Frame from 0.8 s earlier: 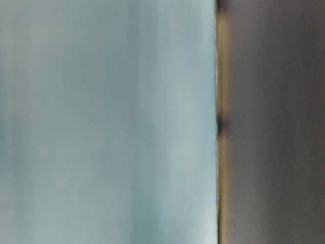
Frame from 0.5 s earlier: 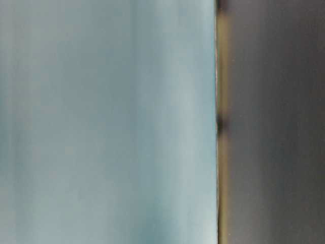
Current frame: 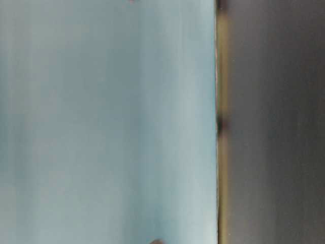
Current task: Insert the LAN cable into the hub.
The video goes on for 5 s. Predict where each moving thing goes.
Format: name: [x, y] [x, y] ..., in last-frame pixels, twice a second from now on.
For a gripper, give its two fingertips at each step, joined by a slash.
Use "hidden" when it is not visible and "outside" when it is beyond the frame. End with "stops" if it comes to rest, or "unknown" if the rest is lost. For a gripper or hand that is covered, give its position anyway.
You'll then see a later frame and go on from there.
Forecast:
grey hub: hidden hidden hidden [324, 198] [304, 201] [276, 205] [278, 206] [279, 204] [280, 200] [281, 197] [283, 197]
left gripper: [158, 239]/[161, 242] [254, 225]/[273, 238] [312, 200]/[322, 215] [324, 185]/[324, 195] [299, 187]/[309, 194] [265, 192]/[287, 196] [268, 194]/[290, 201] [270, 191]/[291, 199] [272, 185]/[292, 193] [274, 179]/[293, 188] [276, 179]/[296, 187]
right gripper: [132, 1]/[133, 0] [146, 20]/[148, 11] [156, 27]/[156, 14] [159, 26]/[158, 13] [200, 39]/[208, 28] [263, 61]/[280, 53] [306, 78]/[311, 67] [317, 94]/[319, 86] [302, 110]/[308, 107] [290, 124]/[300, 125] [292, 126]/[302, 127]

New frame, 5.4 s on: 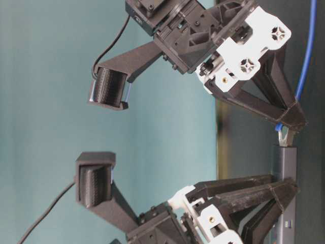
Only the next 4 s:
grey hub: [284, 197] [285, 196] [285, 194] [286, 194] [287, 196] [290, 198] [297, 201] [309, 201] [321, 199]
blue LAN cable: [303, 76] [304, 75] [305, 75] [303, 75] [298, 78] [296, 80] [303, 82] [309, 82] hidden
left gripper: [277, 178]/[298, 187] [279, 173]/[298, 181] [280, 169]/[298, 176] [280, 168]/[299, 176] [281, 170]/[301, 178] [282, 173]/[304, 181] [289, 176]/[311, 185] [296, 177]/[317, 186] outside
right gripper: [294, 127]/[303, 128] [294, 130]/[304, 131] [294, 133]/[305, 135] [292, 124]/[303, 125] [288, 107]/[298, 105] [271, 80]/[285, 75] [244, 49]/[263, 41] [237, 39]/[253, 30] outside

